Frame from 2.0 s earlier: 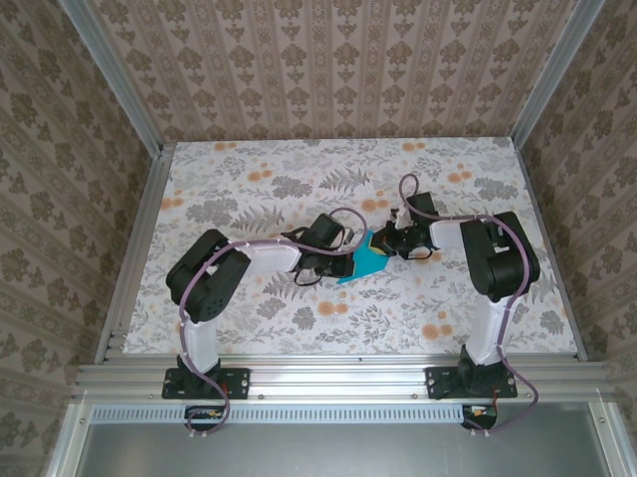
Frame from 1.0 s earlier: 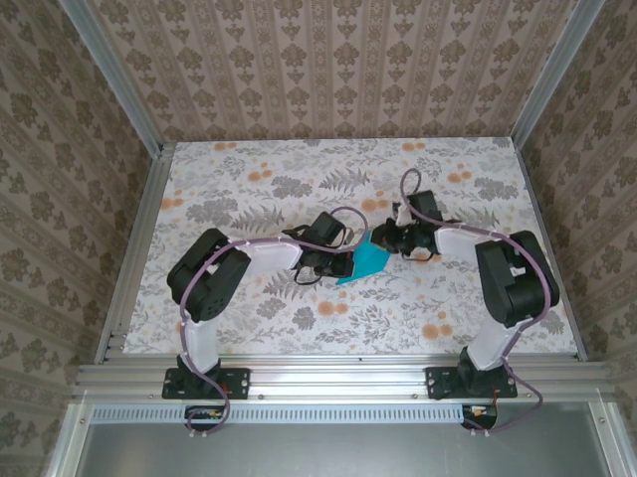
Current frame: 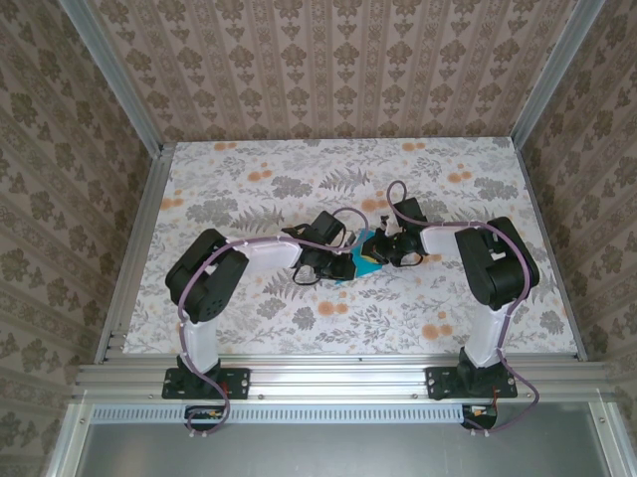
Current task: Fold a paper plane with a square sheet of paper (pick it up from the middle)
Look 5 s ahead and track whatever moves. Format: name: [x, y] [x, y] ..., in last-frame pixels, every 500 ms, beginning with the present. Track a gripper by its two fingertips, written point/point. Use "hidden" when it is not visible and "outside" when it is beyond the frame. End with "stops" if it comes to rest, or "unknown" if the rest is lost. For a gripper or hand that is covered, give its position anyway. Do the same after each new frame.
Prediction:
robot's left gripper: [350, 276]/[352, 276] [345, 276]/[346, 276] [343, 278]/[345, 278] [355, 260]/[358, 260] [350, 271]/[353, 271] [345, 275]/[345, 275] [333, 278]/[334, 278] [343, 279]/[345, 279] [339, 279]/[340, 279] stops

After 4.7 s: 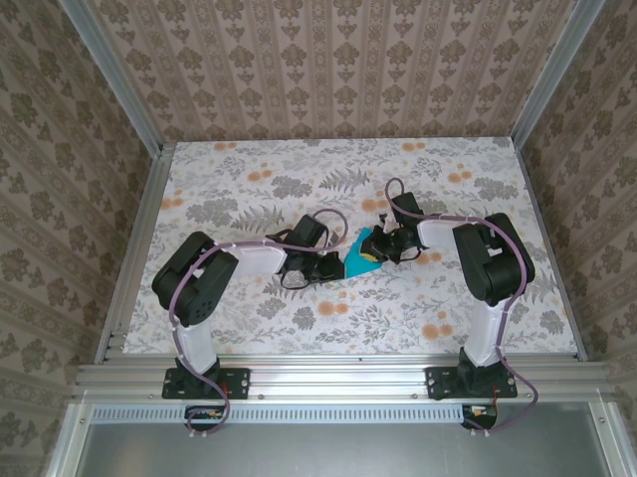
robot's right gripper: [362, 256]/[364, 257] [362, 256]/[364, 257] [362, 255]/[364, 257] [362, 255]/[364, 257] [361, 253]/[363, 255] [352, 261]/[354, 262] [348, 267]/[349, 267] [349, 266]/[350, 267] [354, 262]/[355, 262] [375, 240]/[376, 241] [398, 218]/[402, 223]

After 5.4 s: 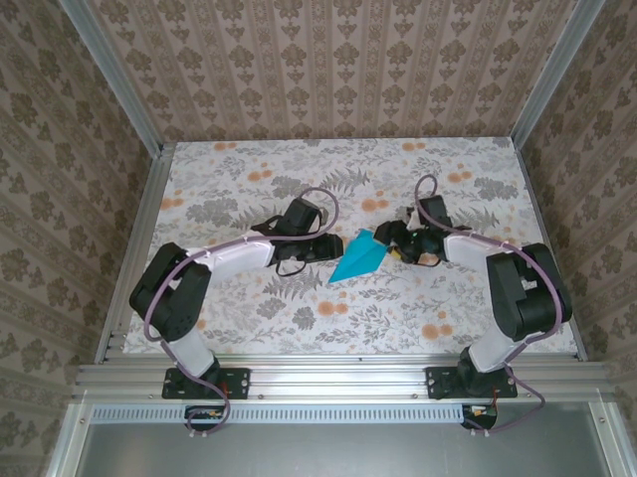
turquoise folded paper: [360, 255] [355, 255] [349, 243] [343, 230] [339, 222] [335, 221] [318, 227] [298, 235] [303, 241] [307, 246] [306, 247]
robot's left gripper: [327, 253]/[340, 251] [329, 257]/[341, 255] [328, 259]/[339, 257] [316, 246]/[334, 236] [327, 231]/[335, 224] [331, 224]/[331, 223] [299, 228]/[300, 227] [288, 239]/[289, 239] [306, 248]/[312, 250] [306, 235]/[325, 236] [256, 248]/[280, 241]
robot's right gripper: [375, 238]/[387, 250] [356, 251]/[365, 260] [354, 251]/[357, 254] [344, 232]/[344, 233] [339, 218]/[339, 219] [340, 215]/[341, 218] [367, 211]/[374, 221] [384, 219]/[397, 228] [390, 219]/[404, 229] [385, 226]/[400, 234] [302, 253]/[314, 253]

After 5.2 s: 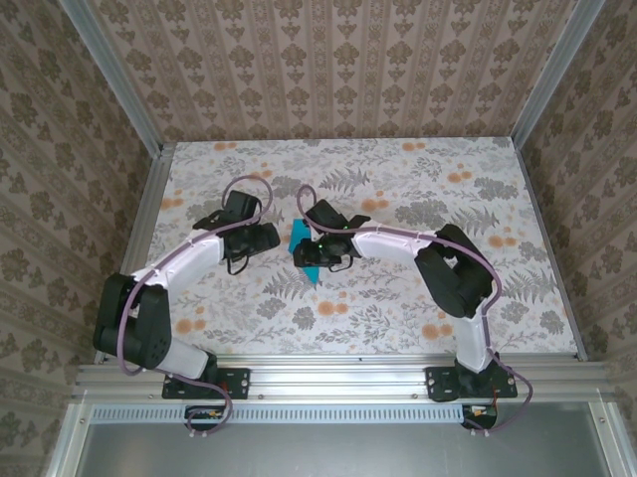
turquoise folded paper: [305, 246] [313, 244] [317, 241] [319, 243] [323, 245] [324, 249] [322, 249] stops
robot's left gripper: [247, 250]/[271, 240] [262, 259]/[283, 247] [291, 261]/[305, 251] [306, 251]/[312, 246] [311, 244]/[311, 244] [314, 251]/[314, 251] [309, 256]/[310, 256] stops
robot's right gripper: [298, 261]/[310, 262] [316, 264]/[327, 265] [322, 258]/[330, 262] [325, 257]/[332, 261] [327, 255]/[335, 260] [330, 253]/[344, 249] [324, 279]/[335, 268] [315, 280]/[326, 268] [318, 277]/[324, 271] [319, 276]/[327, 268] [316, 272]/[326, 263]

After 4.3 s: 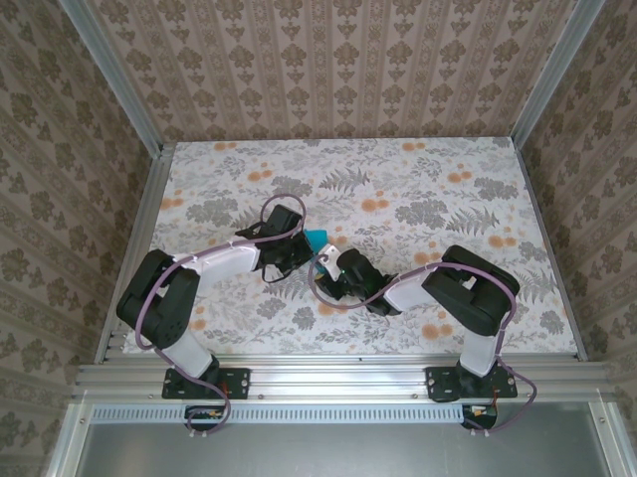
turquoise folded paper: [316, 251] [317, 251] [318, 250] [320, 250] [324, 252] [329, 253] [332, 253] [333, 253] [335, 253] stops
robot's left gripper: [308, 257]/[308, 256] [307, 257]/[308, 257] [308, 257]/[308, 257] [291, 251]/[307, 238] [287, 249]/[305, 238] [292, 246]/[310, 238] [303, 251]/[316, 246] [312, 249]/[320, 246] [312, 250]/[321, 246] [316, 247]/[324, 244] [321, 243]/[329, 241]
robot's right gripper: [318, 276]/[326, 268] [317, 274]/[327, 265] [318, 269]/[322, 264] [325, 263]/[327, 262] [331, 263]/[332, 263] [336, 260]/[337, 260] [337, 259]/[338, 259] stops

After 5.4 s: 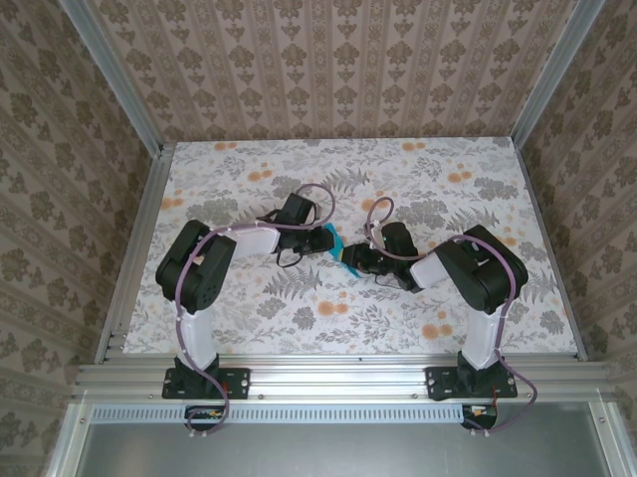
robot's left gripper: [322, 246]/[331, 244] [323, 246]/[332, 244] [323, 246]/[332, 244] [323, 246]/[332, 244] [323, 246]/[332, 244] [323, 241]/[334, 239] [325, 236]/[334, 234] [327, 236]/[336, 235] [330, 234]/[339, 232] [327, 238]/[336, 236] [324, 239]/[332, 237]

